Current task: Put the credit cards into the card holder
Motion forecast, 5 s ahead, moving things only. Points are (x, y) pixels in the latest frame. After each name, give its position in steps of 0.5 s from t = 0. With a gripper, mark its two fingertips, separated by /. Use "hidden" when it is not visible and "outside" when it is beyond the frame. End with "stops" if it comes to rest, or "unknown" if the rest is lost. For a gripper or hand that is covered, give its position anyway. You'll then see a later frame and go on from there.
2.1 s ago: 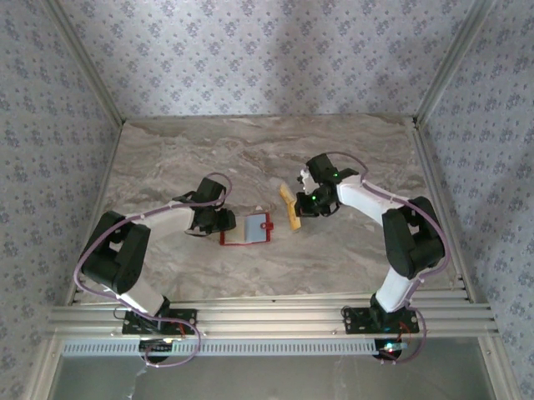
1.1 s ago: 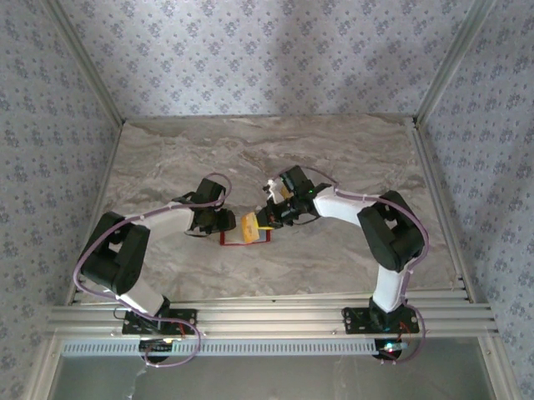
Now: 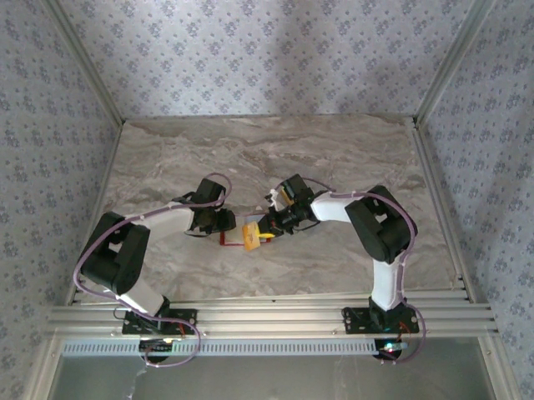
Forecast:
yellow credit card: (251, 236) (250, 233) (250, 231) (248, 229) (246, 228) (245, 227) (242, 227) stops
robot's left gripper: (221, 227)/(231, 225) (221, 227)/(231, 225) (221, 227)/(232, 225) (221, 227)/(232, 225) (221, 227)/(232, 225) (219, 230)/(229, 227) (222, 233)/(224, 233) (226, 231)/(228, 231) stops
robot's right gripper: (256, 234)/(257, 235) (256, 230)/(256, 230) (253, 226)/(254, 226) (255, 234)/(255, 234) (252, 226)/(252, 226) (252, 227)/(252, 227) (250, 229)/(250, 229) (244, 226)/(244, 226) (243, 226)/(243, 226) (241, 225)/(251, 227) (249, 224)/(262, 225)

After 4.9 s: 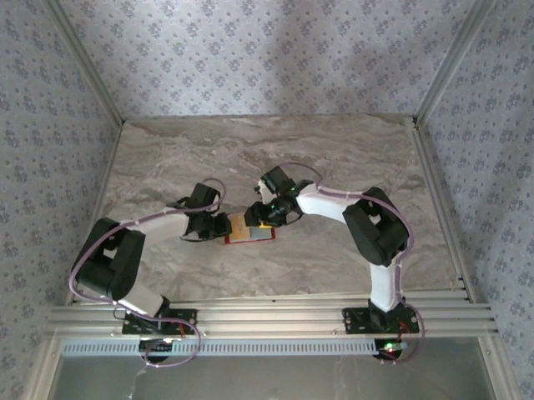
red card holder: (249, 227) (249, 227) (249, 227) (249, 227) (249, 227) (247, 226) (239, 227) (242, 227) (248, 224) stops
robot's left gripper: (226, 232)/(229, 231) (226, 232)/(229, 231) (226, 233)/(230, 232) (226, 234)/(230, 232) (226, 234)/(230, 233) (226, 234)/(230, 233) (223, 234)/(230, 232) (204, 232)/(213, 228) (199, 238)/(209, 233) (211, 232)/(221, 228) (234, 222)/(241, 220)
robot's right gripper: (247, 225)/(259, 226) (258, 221)/(273, 220) (266, 220)/(281, 216) (270, 223)/(280, 220) (268, 227)/(281, 223) (265, 217)/(266, 216) (230, 222)/(231, 222) (226, 227)/(227, 227) (222, 229)/(232, 229) (241, 219)/(247, 219) (264, 226)/(270, 227)

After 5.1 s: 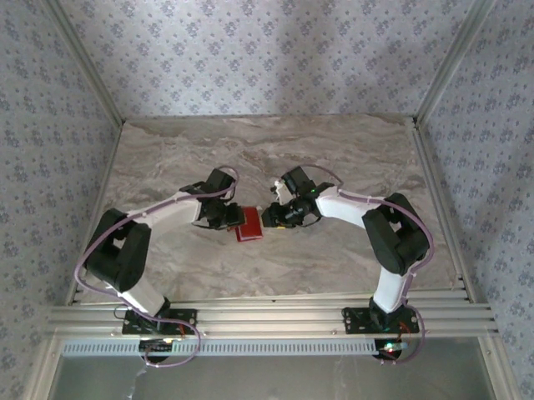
red card holder: (249, 223) (246, 224) (245, 224) (248, 224) hidden (264, 224) (261, 225) (258, 227) stops
robot's left gripper: (233, 224)/(241, 222) (229, 228)/(236, 227) (228, 229)/(234, 227) (220, 230)/(232, 227) (193, 229)/(210, 222) (186, 237)/(202, 227) (185, 235)/(203, 223) (213, 227)/(235, 220) (226, 221)/(248, 215) (231, 226)/(249, 222) (231, 226)/(248, 222)
robot's right gripper: (263, 225)/(271, 226) (257, 226)/(267, 227) (243, 225)/(252, 226) (258, 225)/(259, 225) (291, 224)/(293, 223) (263, 230)/(269, 226) (243, 234)/(259, 227) (279, 222)/(290, 219) (272, 219)/(282, 217) (271, 221)/(278, 219) (267, 214)/(274, 213)

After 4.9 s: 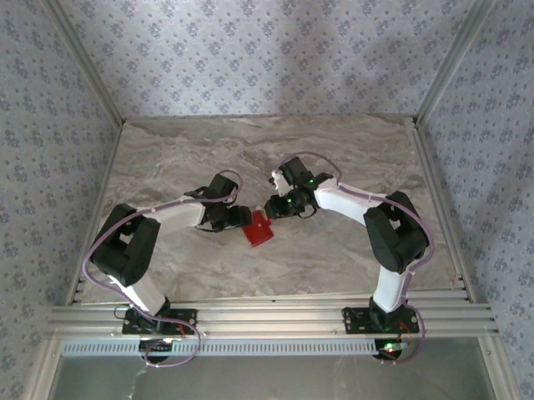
robot's right gripper: (268, 215)/(275, 213) (268, 217)/(274, 216) (268, 216)/(274, 215) (269, 216)/(273, 216) (269, 217)/(270, 217) (262, 219)/(262, 219) (260, 223)/(261, 223) stops

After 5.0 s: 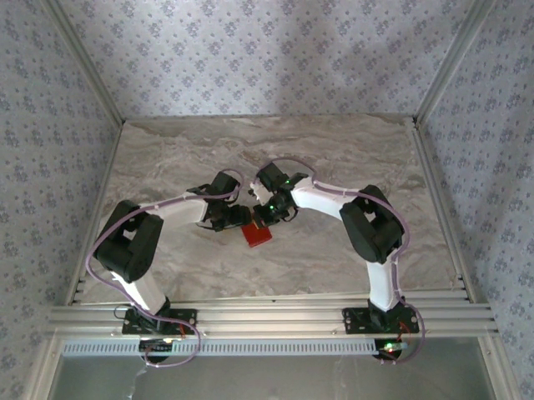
robot's left gripper: (231, 226)/(248, 222) (231, 226)/(248, 222) (231, 226)/(248, 222) (217, 221)/(235, 215) (193, 206)/(220, 198) (161, 193)/(192, 182) (147, 198)/(178, 190) (142, 195)/(172, 189) stops
robot's right gripper: (258, 226)/(259, 226) (258, 226)/(259, 226) (258, 227)/(258, 226) (253, 226)/(261, 224) (250, 210)/(273, 203) (292, 183)/(320, 181) (357, 184)/(387, 193) (352, 192)/(382, 193) (357, 195)/(386, 196) (353, 190)/(382, 190) (349, 192)/(376, 190)

